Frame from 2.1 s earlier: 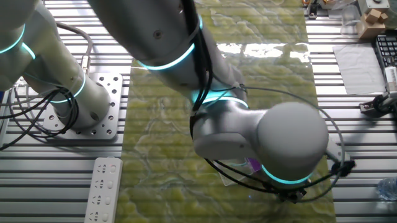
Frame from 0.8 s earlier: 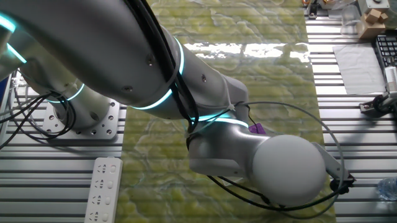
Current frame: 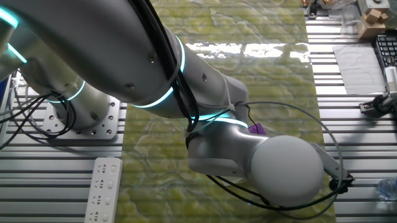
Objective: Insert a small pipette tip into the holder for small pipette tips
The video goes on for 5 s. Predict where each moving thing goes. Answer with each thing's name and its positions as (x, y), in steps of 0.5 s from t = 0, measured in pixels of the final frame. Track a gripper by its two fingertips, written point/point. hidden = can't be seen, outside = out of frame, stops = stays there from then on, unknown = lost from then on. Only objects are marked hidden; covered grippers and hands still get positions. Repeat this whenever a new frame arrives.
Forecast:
gripper: (277, 182)/(283, 187) (278, 183)/(283, 188) (278, 183)/(283, 188) (279, 184)/(284, 188) (279, 183)/(285, 188) (280, 184)/(284, 188) (281, 185)/(282, 186) (282, 184)/(283, 185) (283, 181)/(284, 182) (282, 177)/(283, 178) (279, 168)/(280, 169)

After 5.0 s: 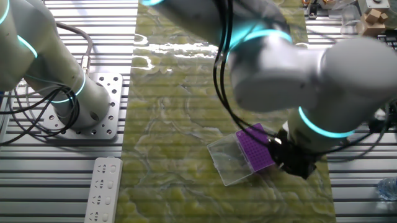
gripper: (279, 168)/(280, 169) (268, 159)/(269, 159) (261, 157)/(261, 158) (257, 156)/(258, 157) stops

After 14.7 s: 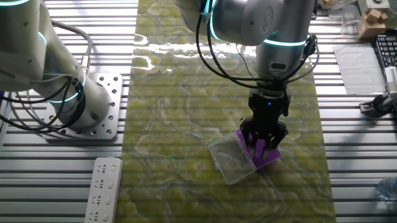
gripper: (255, 156)/(261, 157) (255, 155)/(262, 156) (256, 151)/(258, 151) (260, 144)/(260, 144) (264, 144)/(264, 144) (267, 146)/(267, 146) (268, 147)/(268, 147) (268, 146)/(268, 146) (267, 146)/(267, 146) (262, 122)/(262, 122) (264, 98)/(264, 98)

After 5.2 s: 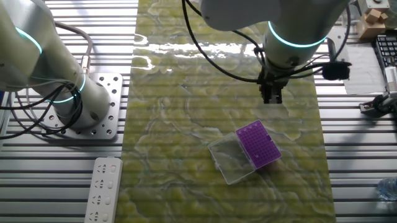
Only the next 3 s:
gripper: (265, 96)/(265, 96) (265, 95)/(265, 95) (265, 95)/(265, 95) (260, 81)/(260, 81) (252, 64)/(252, 64) (247, 69)/(247, 69) (244, 73)/(244, 73)

